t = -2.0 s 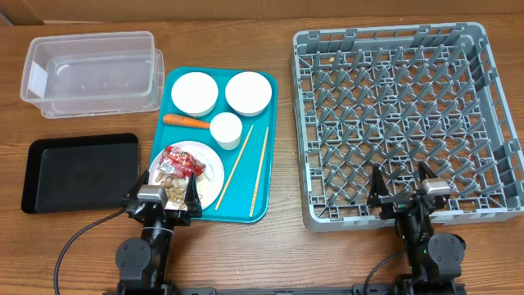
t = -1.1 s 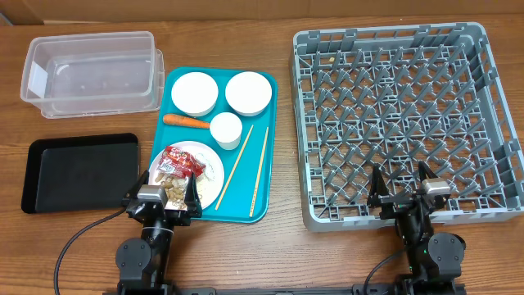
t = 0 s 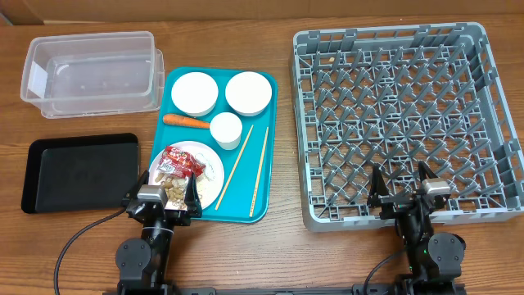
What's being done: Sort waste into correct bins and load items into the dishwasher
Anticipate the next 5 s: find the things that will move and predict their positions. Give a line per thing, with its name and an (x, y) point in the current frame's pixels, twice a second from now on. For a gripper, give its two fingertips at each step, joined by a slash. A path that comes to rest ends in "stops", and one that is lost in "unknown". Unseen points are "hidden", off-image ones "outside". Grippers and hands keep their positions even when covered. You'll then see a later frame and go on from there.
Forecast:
white cup: (226, 130) (226, 130) (226, 130) (226, 130) (226, 130) (226, 130) (226, 130) (226, 129) (246, 113) (285, 87) (299, 96)
robot's left gripper: (150, 172)/(193, 174) (149, 172)/(192, 174) (148, 173)/(191, 173) (140, 168)/(184, 165) (136, 135)/(181, 129) (142, 122)/(186, 115) (174, 117)/(213, 112) (199, 129)/(220, 126) (218, 119)/(218, 119) (282, 89)/(282, 89) (290, 93)/(290, 93)
robot's right gripper: (376, 168)/(420, 163) (376, 168)/(420, 163) (376, 168)/(419, 164) (382, 160)/(427, 157) (381, 138)/(426, 138) (381, 137)/(426, 139) (382, 137)/(428, 138) (383, 137)/(429, 138) (394, 133)/(440, 142) (335, 124)/(366, 108) (320, 133)/(335, 98)

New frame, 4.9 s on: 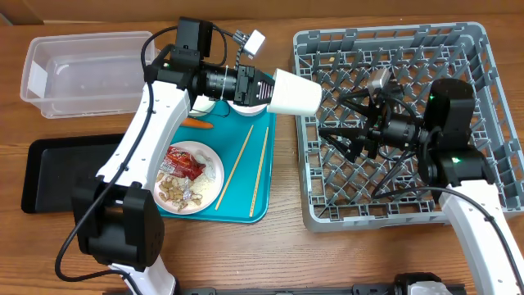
white cup: (295, 93) (317, 109) (319, 105) (321, 101) (345, 107) (402, 128) (459, 149) (468, 160) stops
robot's left gripper: (289, 93)/(289, 93) (312, 108)/(312, 108) (315, 109)/(315, 109) (312, 109)/(317, 109) (259, 93)/(282, 89) (177, 108)/(216, 99) (171, 108)/(211, 99) stops
robot's right gripper: (321, 133)/(337, 99) (320, 132)/(333, 93) (322, 128)/(330, 101) (323, 126)/(331, 100) (330, 111)/(345, 94) (418, 103)/(440, 109) (465, 145)/(488, 161) (469, 147)/(505, 172) (463, 142)/(501, 169) (459, 125)/(467, 131) (449, 124)/(458, 129)

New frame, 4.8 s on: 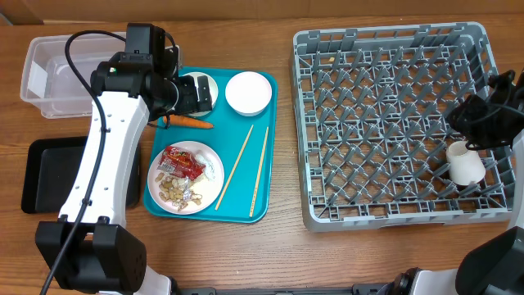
robot's left gripper: (171, 109)/(211, 100) (171, 109)/(211, 100) (171, 109)/(211, 100) (171, 109)/(211, 100) (171, 106)/(210, 97) (164, 109)/(205, 100) (166, 80)/(208, 75) (216, 94)/(253, 97) (239, 93)/(274, 98) (247, 108)/(272, 112) (261, 103)/(261, 103)
robot's right gripper: (448, 118)/(458, 124) (444, 136)/(453, 141) (469, 145)/(478, 153) (476, 153)/(495, 169) (427, 119)/(448, 130) (344, 123)/(367, 120) (338, 127)/(363, 124) stops

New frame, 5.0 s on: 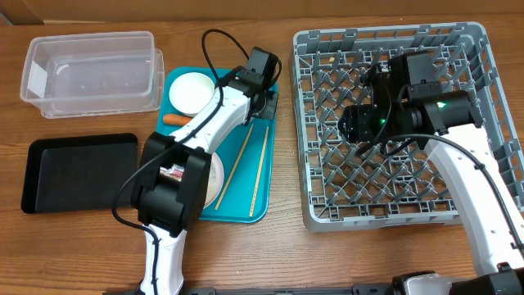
pale pink bowl: hidden hidden (327, 21) (365, 23) (382, 38) (377, 57) (375, 78) (373, 99) (373, 99) (387, 86) (412, 76)
robot's left gripper: (261, 105)/(261, 105) (261, 91)/(262, 91) (310, 50)/(310, 50) (385, 24)/(385, 24) (393, 40)/(393, 40) (379, 79)/(379, 79) (380, 102)/(393, 108) (315, 61)/(337, 67) (194, 68)/(223, 64) (186, 69)/(214, 64) (186, 69)/(214, 64)
robot's right gripper: (340, 128)/(366, 125) (350, 125)/(377, 124) (420, 118)/(447, 132) (444, 127)/(471, 145) (438, 125)/(465, 141) (438, 125)/(465, 141) (438, 125)/(465, 141) (431, 110)/(459, 127) (388, 94)/(413, 105) (392, 109)/(397, 111) (430, 89)/(430, 89)

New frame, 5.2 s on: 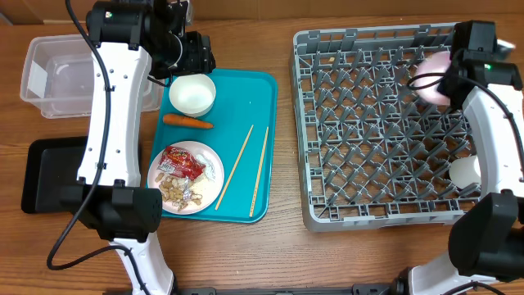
pale pink bowl: (439, 78) (474, 83) hidden hidden hidden hidden hidden hidden hidden hidden hidden
white bowl: (192, 94) (192, 94) (192, 94) (192, 94) (192, 94) (192, 94) (192, 94) (194, 96) (196, 98) (208, 104) (221, 108)
robot's left gripper: (186, 69)/(214, 64) (186, 71)/(214, 66) (186, 71)/(214, 66) (186, 71)/(214, 65) (186, 70)/(215, 65) (189, 75)/(218, 71) (210, 93)/(233, 93) (204, 103)/(227, 104) (215, 102)/(218, 102) (231, 106)/(231, 106) (233, 113)/(245, 115)
robot's right gripper: (482, 91)/(482, 91) (522, 93)/(522, 93) (467, 98)/(472, 99) (449, 113)/(457, 114) (412, 110)/(442, 114) (370, 98)/(414, 105) (355, 101)/(397, 107) stops

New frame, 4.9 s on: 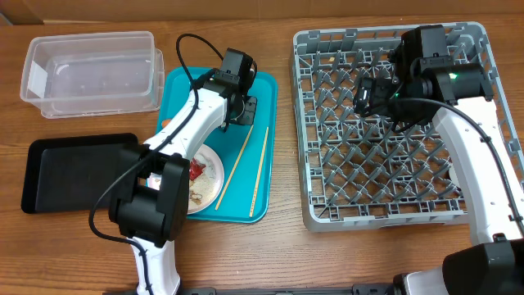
white bowl: (221, 108) (221, 108) (222, 110) (228, 119) (231, 122) (231, 122) (231, 122) (231, 122) (231, 122) (230, 126) (257, 89)
robot's left gripper: (237, 113)/(242, 114) (233, 112)/(244, 114) (239, 110)/(239, 110) (252, 120)/(252, 120) (250, 122)/(256, 123) (250, 124)/(263, 126) (199, 104)/(222, 102) (116, 121)/(138, 108) (109, 125)/(133, 111) stops
robot's right gripper: (356, 104)/(397, 110) (356, 104)/(397, 110) (356, 106)/(397, 112) (356, 106)/(397, 112) (356, 106)/(397, 112) (356, 106)/(398, 112) (353, 105)/(395, 110) (269, 94)/(310, 84) (238, 115)/(262, 111) (246, 128)/(258, 127) (277, 100)/(277, 100)

